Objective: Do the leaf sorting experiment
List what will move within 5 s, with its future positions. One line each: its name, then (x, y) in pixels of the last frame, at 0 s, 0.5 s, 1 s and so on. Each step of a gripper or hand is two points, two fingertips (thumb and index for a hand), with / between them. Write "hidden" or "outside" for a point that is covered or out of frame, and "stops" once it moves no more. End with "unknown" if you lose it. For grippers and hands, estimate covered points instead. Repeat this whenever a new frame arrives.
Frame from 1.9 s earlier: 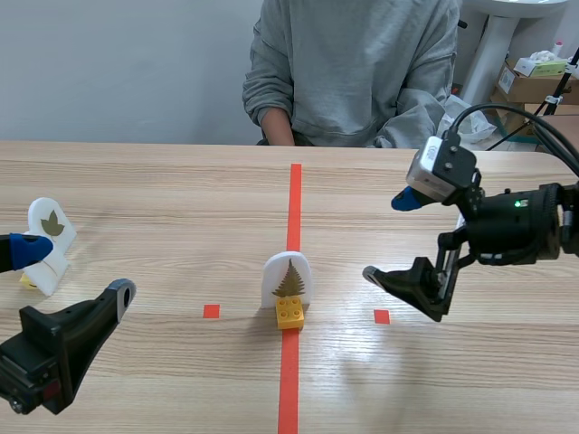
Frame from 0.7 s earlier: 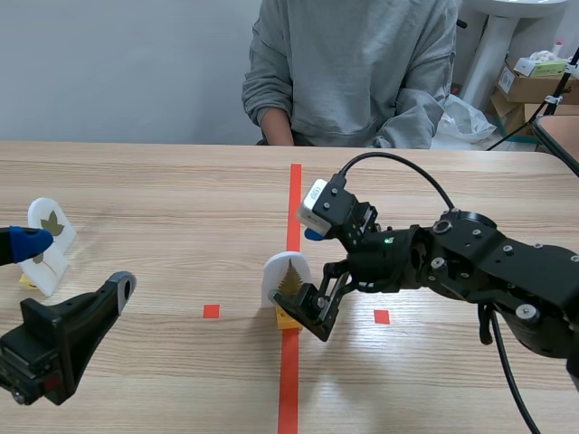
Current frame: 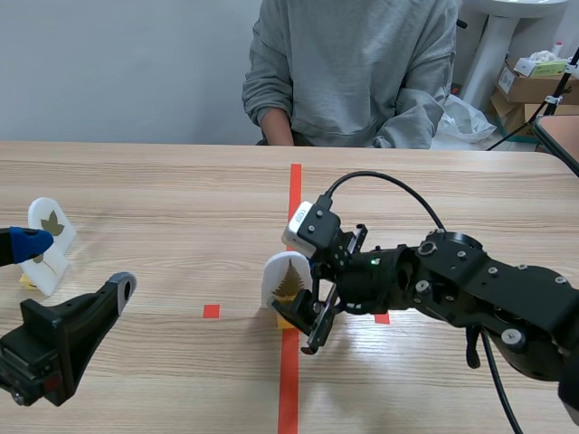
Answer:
white fern-leaf card with orange brick: (288, 288) (287, 287) (285, 284) (348, 227) (438, 196) (511, 194) (543, 214) (548, 223) (541, 231) stops
hand on the left: outside outside (341, 97)/(346, 112) (263, 124)/(257, 137) outside outside outside outside outside outside outside
robot's right gripper: (268, 293)/(288, 260) (274, 282)/(282, 269) (276, 276)/(278, 273) (326, 221)/(329, 219) (466, 158)/(470, 157) (513, 189)/(517, 189) (548, 206)/(553, 206) (561, 212)/(570, 213) (549, 212)/outside (510, 205)/outside (511, 201)/outside

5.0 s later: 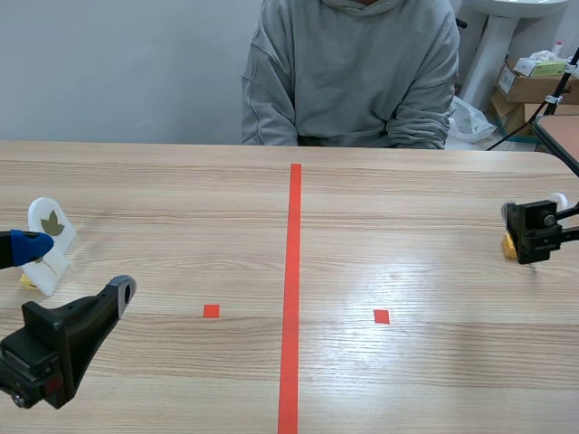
white star-leaf card with green brick: hidden hidden (337, 141) (315, 240) (301, 290) (302, 297) (298, 293) stops
hand on the left: outside outside (331, 134)/(326, 145) (307, 236)/(310, 254) (295, 286)/(299, 311) (288, 292)/(303, 328) (291, 278)/(304, 333) (300, 239)/(307, 290) (319, 162)/(315, 176) outside outside
robot's right gripper: (511, 201)/outside (471, 200)/(556, 166) (463, 241)/(524, 190) (478, 267)/(540, 215) (481, 263)/(544, 213) (490, 275)/(552, 229) stops

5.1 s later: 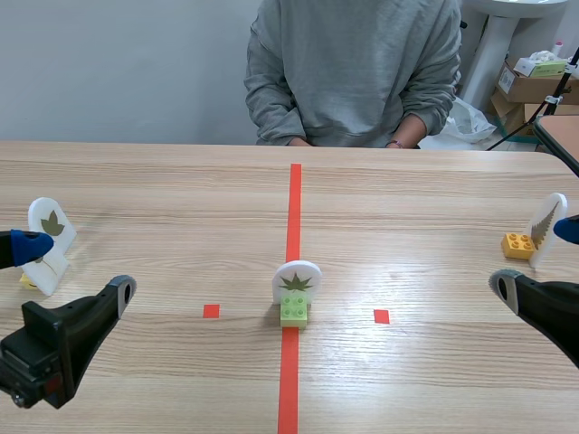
white star-leaf card with green brick: (296, 291) (296, 291) (296, 291) (296, 291) (296, 291) (296, 291) (295, 289) (294, 286) (274, 272) (175, 241) (114, 251)
robot's left gripper: (52, 244)/(125, 276) (64, 231)/(129, 268) (159, 259)/(203, 306) (206, 260)/(247, 303) (266, 260)/(309, 301) (279, 259)/(314, 292) (290, 266)/(306, 281) (296, 277)/(297, 278) (286, 263)/(287, 263) (165, 228)/(166, 228) (103, 256)/(104, 256)
robot's right gripper: (490, 271)/(552, 225) (490, 271)/(552, 225) (490, 271)/(552, 225) (490, 272)/(552, 226) (490, 272)/(552, 226) (487, 272)/(550, 228) (487, 272)/(550, 228) (487, 272)/(550, 228) (487, 272)/(550, 228) (486, 256)/(550, 213) (486, 256)/(550, 213)

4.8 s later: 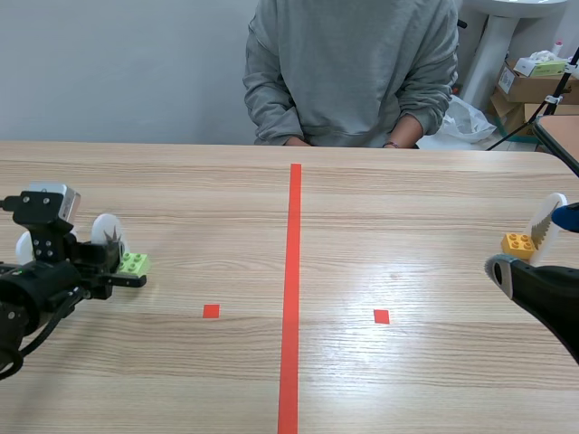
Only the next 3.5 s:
robot's left gripper: (115, 242)/(116, 242) (100, 251)/(101, 251) (87, 255)/(114, 256) (78, 247)/(124, 248) (85, 205)/(133, 211) (140, 185)/(183, 209) (143, 244)/(191, 280) (144, 260)/(193, 298)

